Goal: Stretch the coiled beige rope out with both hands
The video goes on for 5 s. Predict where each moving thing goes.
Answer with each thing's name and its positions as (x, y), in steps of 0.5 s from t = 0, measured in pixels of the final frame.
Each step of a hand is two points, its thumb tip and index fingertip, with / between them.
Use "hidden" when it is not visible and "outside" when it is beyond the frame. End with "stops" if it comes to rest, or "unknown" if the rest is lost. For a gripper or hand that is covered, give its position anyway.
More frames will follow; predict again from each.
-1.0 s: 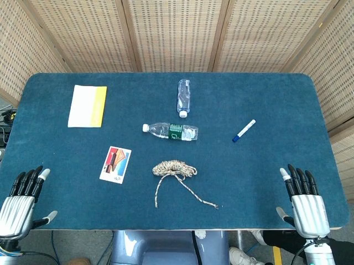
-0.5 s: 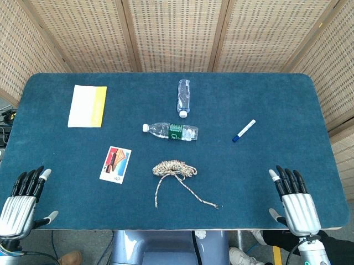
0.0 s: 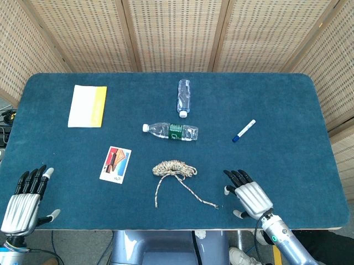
left robot hand: (59, 210)/(52, 169) (61, 209)/(54, 168) (61, 209)/(55, 168) (62, 209)/(56, 168) (62, 210)/(57, 168) (67, 208)/(63, 167) (81, 203)/(84, 168) (112, 194)/(125, 182) (143, 196)/(150, 193) (154, 201)/(160, 198) (158, 204)/(166, 203)
right robot hand: (234, 211)/(226, 193) (220, 206)/(214, 194) (216, 206)/(212, 196) (215, 208)/(211, 200) (214, 206)/(212, 201) (213, 204)/(212, 201) (212, 203)/(211, 200) (211, 203)/(210, 200) (210, 203)/(209, 199) (212, 200)/(211, 197) (212, 200)/(211, 197)

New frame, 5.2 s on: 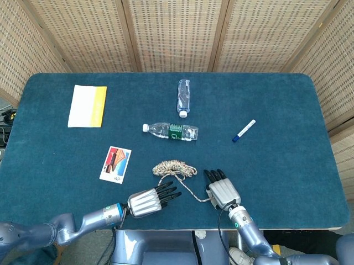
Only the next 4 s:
left robot hand: (159, 205)/(168, 204) (162, 205)/(167, 205) (163, 205)/(167, 205) (162, 203)/(165, 203) (149, 192)/(152, 191) (124, 172)/(127, 170) (106, 161)/(109, 158) (92, 158)/(95, 155) (87, 168)/(103, 140)
right robot hand: (212, 200)/(211, 197) (211, 201)/(210, 198) (212, 201)/(210, 197) (212, 200)/(211, 196) (217, 193)/(215, 190) (234, 180)/(232, 176) (260, 171)/(259, 167) (272, 172)/(272, 167) (269, 178)/(267, 150)

